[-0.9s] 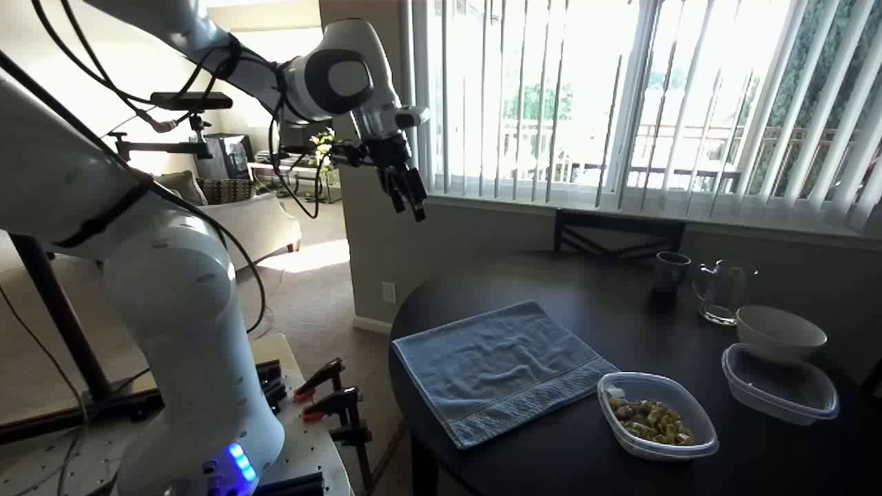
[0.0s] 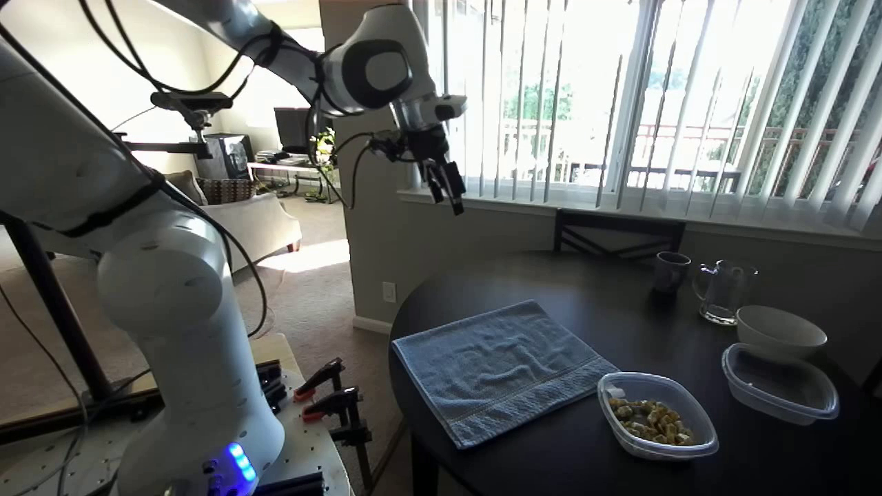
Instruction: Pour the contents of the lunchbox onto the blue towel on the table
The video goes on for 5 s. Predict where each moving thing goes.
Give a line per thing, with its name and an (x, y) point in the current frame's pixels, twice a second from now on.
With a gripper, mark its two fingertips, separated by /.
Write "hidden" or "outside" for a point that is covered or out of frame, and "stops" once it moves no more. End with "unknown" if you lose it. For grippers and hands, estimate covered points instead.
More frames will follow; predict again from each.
clear plastic lunchbox: (656, 417) (656, 417) (656, 417) (656, 417) (656, 417) (656, 417) (656, 417) (656, 417) (655, 415) (653, 394) (650, 371)
yellowish food pieces: (652, 422) (652, 422) (652, 422) (652, 422) (652, 422) (652, 422) (652, 422) (652, 422) (651, 420) (649, 402) (646, 382)
gripper: (459, 214)/(441, 203) (534, 247)/(516, 232) (572, 312)/(562, 295) (572, 309)/(562, 292) (595, 318)/(583, 301) (625, 356)/(610, 337) (640, 391)/(627, 370) (636, 397)/(623, 378) (631, 391)/(625, 382) (639, 385)/(639, 384) (628, 356)/(627, 356)

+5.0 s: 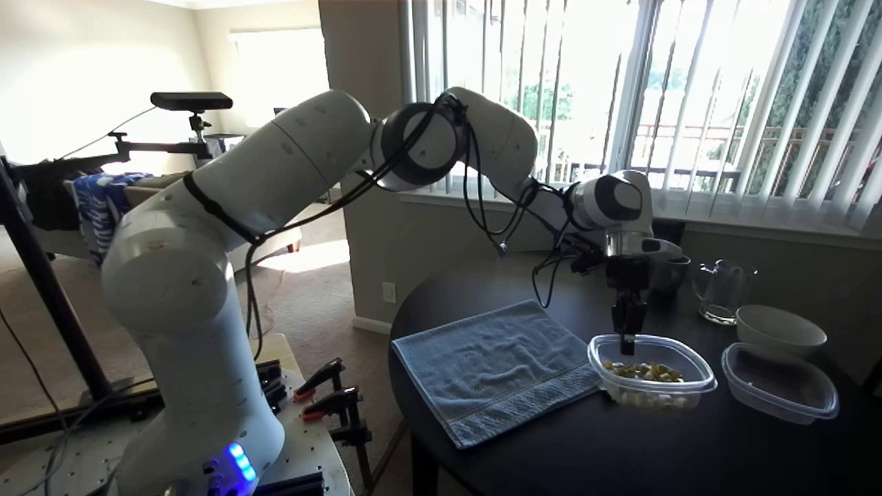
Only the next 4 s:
clear plastic lunchbox: (650, 371) (584, 340) (551, 323) (525, 315) (502, 315) (493, 318) (479, 317) (462, 311) (452, 290)
yellowish food pieces: (646, 382) (581, 350) (548, 331) (521, 321) (500, 320) (492, 324) (480, 326) (465, 327) (477, 343)
gripper: (628, 356)/(627, 356) (559, 327)/(558, 327) (530, 304)/(528, 304) (504, 291)/(502, 289) (483, 288)/(482, 287) (481, 288)/(479, 287) (466, 287)/(465, 285) (454, 282)/(453, 280) (454, 260)/(453, 257)

